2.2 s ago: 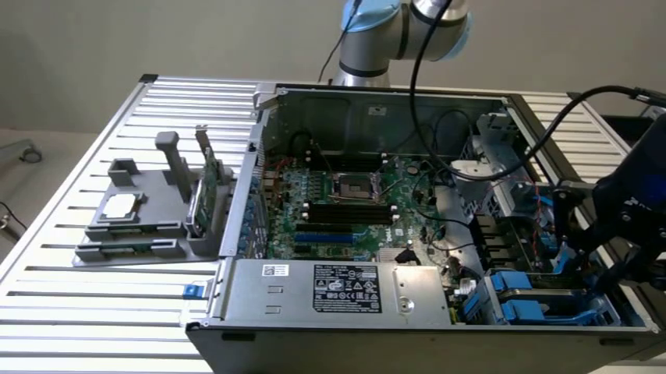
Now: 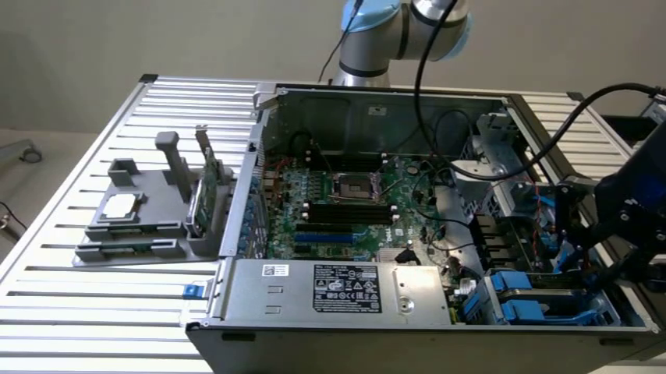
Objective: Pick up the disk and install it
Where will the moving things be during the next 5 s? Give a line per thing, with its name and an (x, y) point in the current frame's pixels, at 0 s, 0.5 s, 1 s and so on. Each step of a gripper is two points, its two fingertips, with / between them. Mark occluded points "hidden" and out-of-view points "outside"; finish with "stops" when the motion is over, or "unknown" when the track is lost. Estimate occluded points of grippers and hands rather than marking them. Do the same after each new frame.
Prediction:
gripper: (595, 285)/(568, 267) (595, 287)/(568, 268) (594, 288)/(568, 269) (593, 289)/(568, 269) (592, 290)/(568, 269) (591, 291)/(568, 269) (590, 291)/(567, 269) (589, 291)/(567, 269) (585, 288)/(571, 273) (581, 284)/(575, 277) (579, 283)/(573, 277)

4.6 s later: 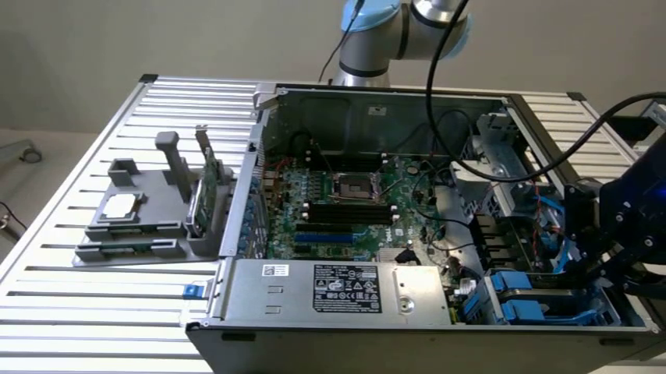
gripper: (581, 283)/(575, 277) (578, 283)/(572, 277) (576, 281)/(571, 275) (577, 278)/(571, 272) (574, 278)/(568, 272) (574, 279)/(569, 273) (573, 279)/(568, 273) (573, 279)/(568, 273) (572, 279)/(568, 273) (567, 280)/(563, 274) (563, 281)/(559, 275)

